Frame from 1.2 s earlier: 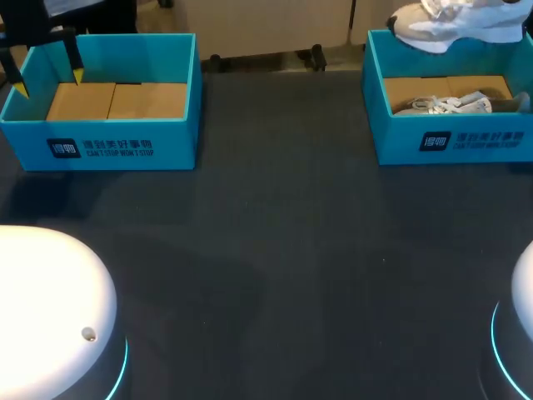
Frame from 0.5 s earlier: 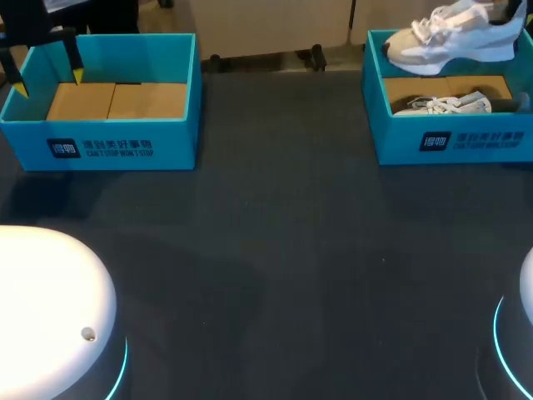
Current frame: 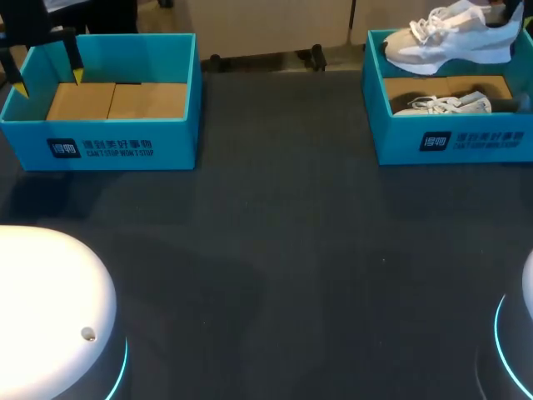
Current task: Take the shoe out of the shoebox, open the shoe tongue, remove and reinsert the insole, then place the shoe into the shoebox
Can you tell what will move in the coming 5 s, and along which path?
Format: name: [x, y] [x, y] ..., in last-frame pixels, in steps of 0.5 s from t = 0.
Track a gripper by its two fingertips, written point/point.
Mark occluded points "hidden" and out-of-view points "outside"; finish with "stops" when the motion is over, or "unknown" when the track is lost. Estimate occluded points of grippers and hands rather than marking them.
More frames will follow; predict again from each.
white sneaker: [455, 41] [455, 51] [457, 52] [455, 54] [455, 60] [456, 67] [454, 70] [450, 73] [448, 74] stops
robot's right gripper: [514, 29]/[520, 27] [514, 47]/[520, 46] [514, 49]/[520, 48] [514, 54]/[520, 53] [512, 61]/[517, 60] [513, 72]/[519, 71] [512, 72]/[517, 71] [506, 75]/[511, 74] [503, 76]/[509, 76] [500, 81]/[505, 81] [485, 81]/[507, 79]

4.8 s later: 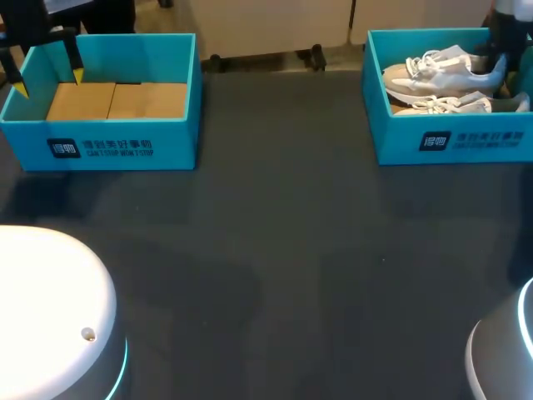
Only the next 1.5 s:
robot's right gripper: [492, 81]/[504, 81] [484, 69]/[521, 67] [488, 41]/[525, 40] [475, 36]/[516, 33]

